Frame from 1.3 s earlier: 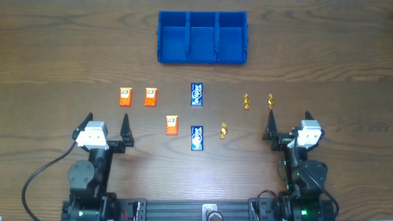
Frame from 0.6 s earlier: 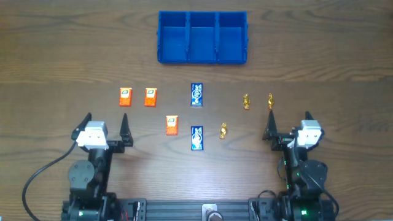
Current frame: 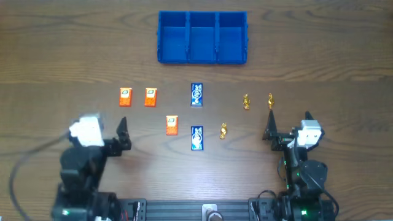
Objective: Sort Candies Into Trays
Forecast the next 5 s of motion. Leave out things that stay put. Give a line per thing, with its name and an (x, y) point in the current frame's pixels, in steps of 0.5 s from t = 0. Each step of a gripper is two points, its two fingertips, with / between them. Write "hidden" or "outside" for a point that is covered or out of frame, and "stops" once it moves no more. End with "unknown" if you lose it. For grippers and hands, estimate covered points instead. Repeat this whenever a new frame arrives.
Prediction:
orange Tic Tac box: (125, 97) hidden hidden hidden hidden (125, 97) hidden hidden hidden hidden (174, 47)
robot's left gripper: (95, 113)/(128, 115) (100, 83)/(132, 84) (114, 88)/(141, 90) (113, 91)/(137, 93) (119, 87)/(135, 89) (124, 93)/(133, 94) (150, 3)/(162, 4) (173, 19)/(183, 20) (171, 19)/(181, 19) (166, 12)/(191, 14) (144, 90)/(169, 92)

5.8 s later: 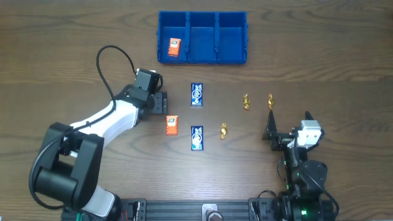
robot's left gripper: (145, 94)/(166, 96) (151, 95)/(160, 95) (177, 33)/(188, 33) (173, 27)/(183, 27) (165, 24)/(187, 23) (170, 43)/(201, 46) (167, 113)/(191, 114) (167, 118)/(190, 119) (168, 119)/(189, 119) (171, 121)/(183, 120) (173, 120)/(182, 120)

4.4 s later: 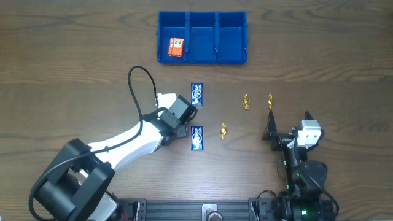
robot's left gripper: (168, 121)/(186, 120) (173, 120)/(182, 120) (178, 50)/(190, 49) (165, 16)/(176, 16) (169, 21)/(179, 21) (167, 19)/(183, 20) outside (65, 36)/(115, 45) (85, 100)/(122, 106) (95, 109)/(129, 113) (95, 109)/(129, 113)

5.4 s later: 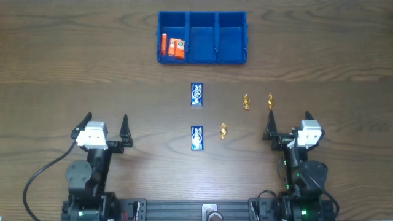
blue Eclipse mint tin: (197, 138) (197, 138) (197, 138) (197, 138) (197, 138) (197, 138) (197, 138) hidden hidden hidden (208, 45)
robot's right gripper: (272, 111)/(305, 111) (251, 112)/(279, 101) (201, 106)/(227, 98) (186, 136)/(214, 130) (181, 137)/(208, 131) (184, 140)/(212, 138) (193, 139)/(201, 139) (193, 100)/(203, 99) (199, 14)/(208, 13) (196, 25)/(205, 24) (191, 33)/(220, 30)

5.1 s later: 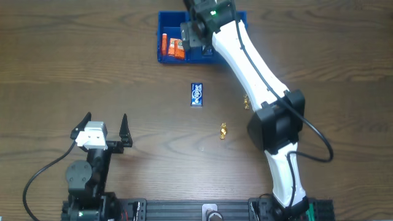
blue Eclipse mint tin: (196, 95) (196, 95) (196, 95) hidden hidden hidden hidden hidden (199, 47) stops
robot's right gripper: (191, 40)/(221, 37) (185, 89)/(213, 87) (191, 96)/(209, 96) (195, 95)/(203, 95) (203, 17)/(214, 18) (204, 28)/(213, 27) (199, 28)/(208, 28) (195, 27)/(210, 28) (193, 35)/(225, 34) (211, 106)/(240, 103) (212, 132)/(239, 130)

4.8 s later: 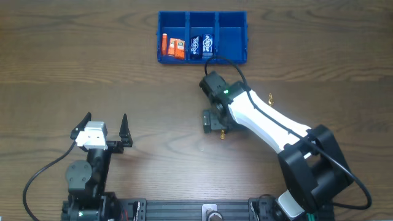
gold-wrapped candy: (223, 131) (223, 131) (223, 131) (223, 130) hidden hidden hidden hidden hidden (227, 55) (227, 55)
robot's right gripper: (212, 128)/(240, 126) (213, 132)/(235, 131) (217, 130)/(230, 130) (222, 130)/(225, 130) (231, 61)/(234, 61) (231, 21)/(235, 21) (232, 28)/(235, 28) (225, 31)/(239, 31) (245, 63)/(261, 62) (241, 92)/(253, 92) (241, 99)/(253, 99)

